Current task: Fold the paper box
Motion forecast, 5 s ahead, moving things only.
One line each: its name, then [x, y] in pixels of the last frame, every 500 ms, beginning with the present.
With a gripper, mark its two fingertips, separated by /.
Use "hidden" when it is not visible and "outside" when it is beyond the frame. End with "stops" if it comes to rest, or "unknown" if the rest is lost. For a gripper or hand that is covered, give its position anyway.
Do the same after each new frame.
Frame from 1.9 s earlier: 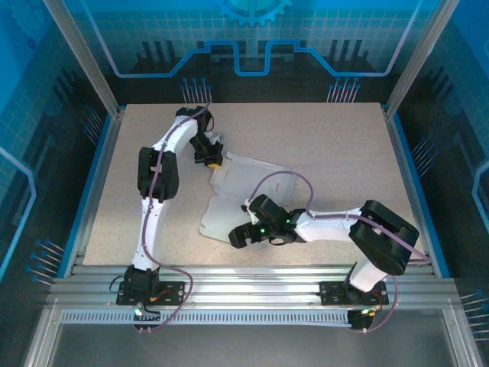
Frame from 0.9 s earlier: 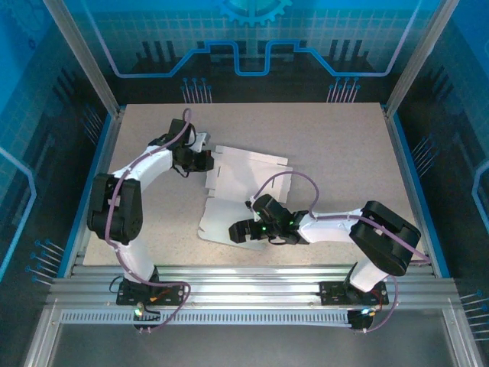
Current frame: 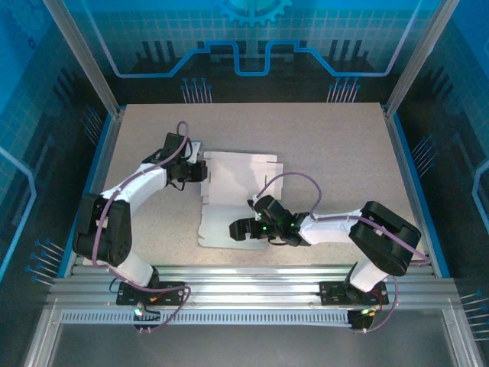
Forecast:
white and blue paper box: [239, 200] [239, 200] [237, 201] [237, 203] [248, 202] [266, 201] [271, 190] [271, 190] [270, 193] stops
robot's left gripper: [205, 173]/[205, 173] [202, 176]/[202, 176] [200, 176]/[200, 176] [196, 184]/[196, 184] [210, 179]/[210, 179] [227, 179]/[227, 179] [232, 169]/[233, 169] [232, 170]/[233, 170] [232, 179]/[234, 179] stops
robot's right gripper: [233, 230]/[254, 227] [234, 229]/[254, 227] [234, 229]/[255, 227] [235, 227]/[255, 226] [246, 224]/[265, 225] [260, 228]/[276, 225] [262, 235]/[276, 231] [261, 232]/[271, 229] [259, 230]/[267, 228] [255, 229]/[263, 227] [255, 229]/[262, 227]

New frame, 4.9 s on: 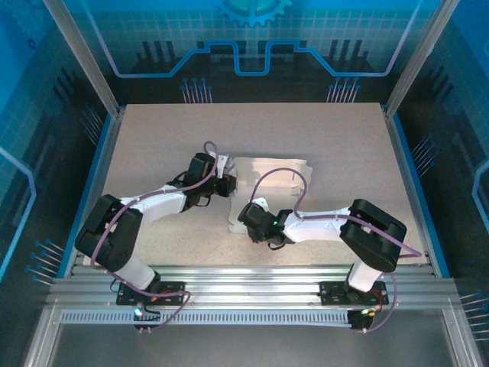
white and blue paper box: [268, 194] [268, 201] [263, 213] [260, 219] [260, 220] [260, 220] [259, 221] [253, 221] [249, 221] stops
robot's left gripper: [234, 181]/[235, 182] [236, 185]/[238, 186] [243, 188]/[246, 190] [247, 192]/[249, 193] stops
robot's right gripper: [255, 229]/[263, 227] [251, 234]/[258, 232] [259, 193]/[269, 191] [256, 162]/[268, 161] [254, 165]/[264, 164] [253, 167]/[262, 167] [255, 170]/[264, 170] [254, 171]/[262, 171] [257, 171]/[264, 171] [255, 172]/[262, 172] [258, 175]/[267, 173]

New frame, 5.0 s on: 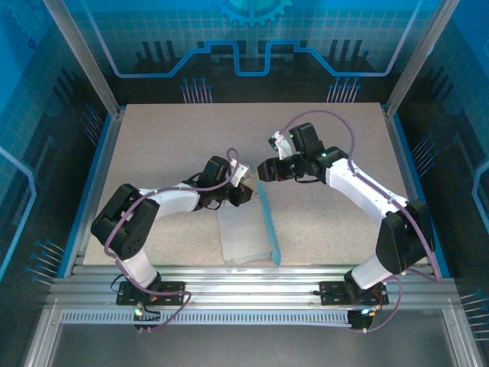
white and blue paper box: [248, 222] [253, 223] [263, 223] [266, 223] [266, 225] [268, 227] [269, 228] [273, 229] [279, 229] [283, 230] [288, 231]
robot's left gripper: [250, 192]/[252, 193] [251, 194]/[253, 195] [251, 194]/[253, 195] [251, 193]/[253, 194] [252, 194]/[254, 195] [253, 193]/[254, 195] [253, 193]/[255, 194] [255, 196]/[256, 197] [255, 196]/[256, 197] [258, 198]/[259, 199] [259, 197]/[261, 198]
robot's right gripper: [258, 174]/[267, 173] [257, 187]/[266, 184] [264, 184]/[268, 183] [268, 185]/[272, 184] [263, 178]/[273, 177] [258, 167]/[267, 167] [258, 172]/[267, 172] [261, 176]/[269, 177] [262, 174]/[272, 175] [263, 166]/[273, 167] [274, 165]/[282, 168]

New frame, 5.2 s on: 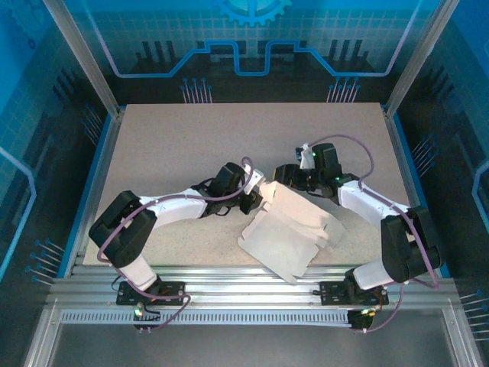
white and blue paper box: [290, 231] [290, 235] [290, 241] [291, 245] [294, 237] [296, 229] [297, 227] [296, 230] [296, 232] [297, 229] [291, 228]
robot's left gripper: [260, 198]/[261, 199] [263, 202]/[264, 203] [268, 207]/[268, 208] [270, 209]/[270, 210] [269, 197]/[269, 197] [271, 194]/[272, 195] [274, 193]/[275, 194] [278, 197]/[279, 197] [278, 199]/[278, 199] [278, 190]/[279, 190] [280, 189]/[281, 189]
robot's right gripper: [274, 175]/[282, 178] [273, 179]/[282, 181] [273, 180]/[282, 183] [273, 182]/[282, 184] [275, 166]/[284, 168] [293, 156]/[300, 160] [294, 174]/[300, 177] [293, 174]/[299, 177] [292, 173]/[299, 177] [292, 170]/[299, 173] [293, 168]/[300, 172]

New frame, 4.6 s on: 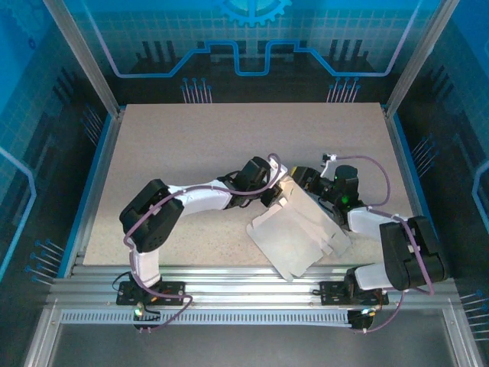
white and blue paper box: [297, 229] [290, 228] [291, 228] [292, 228] [294, 229] [284, 221] [272, 213] [264, 207] [262, 208] [260, 207] [259, 205]
robot's left gripper: [279, 189]/[279, 190] [281, 190]/[281, 190] [279, 192]/[279, 192] [279, 192]/[279, 192] [279, 191]/[279, 192] [277, 190]/[277, 190] [271, 179]/[271, 179] [263, 176]/[263, 176] stops
robot's right gripper: [292, 169]/[299, 173] [293, 168]/[300, 173] [292, 168]/[300, 172] [298, 171]/[310, 172] [298, 195]/[313, 194] [299, 206]/[305, 204] [293, 197]/[294, 197] [284, 186]/[286, 186] [282, 187]/[284, 186] [277, 185]/[283, 184] [278, 165]/[286, 164]

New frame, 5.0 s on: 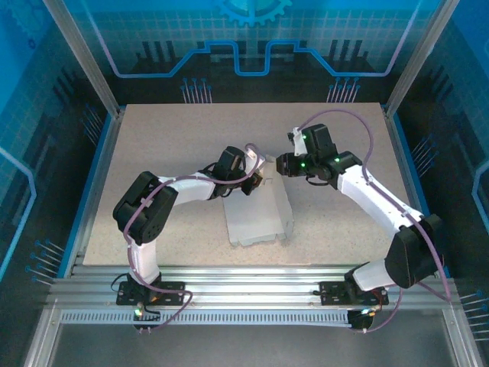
white and blue paper box: [259, 205] [259, 206] [259, 210] [258, 215] [258, 215] [257, 216] [257, 216] [257, 219] [254, 222] [249, 221] [255, 221]
robot's left gripper: [260, 178]/[261, 178] [260, 179]/[260, 179] [256, 182]/[258, 183] [248, 166]/[253, 169] [249, 160]/[254, 163] [250, 162]/[254, 165] [251, 166]/[253, 168] [251, 173]/[251, 173] [250, 176]/[250, 176] stops
robot's right gripper: [278, 165]/[286, 164] [277, 173]/[280, 173] [280, 173]/[280, 173] [278, 176]/[279, 176] [276, 177]/[277, 177] [274, 177]/[274, 177] [273, 176]/[274, 175] [271, 175]/[271, 175] [266, 177]/[267, 176] [258, 180]/[262, 176] [264, 167]/[272, 164]

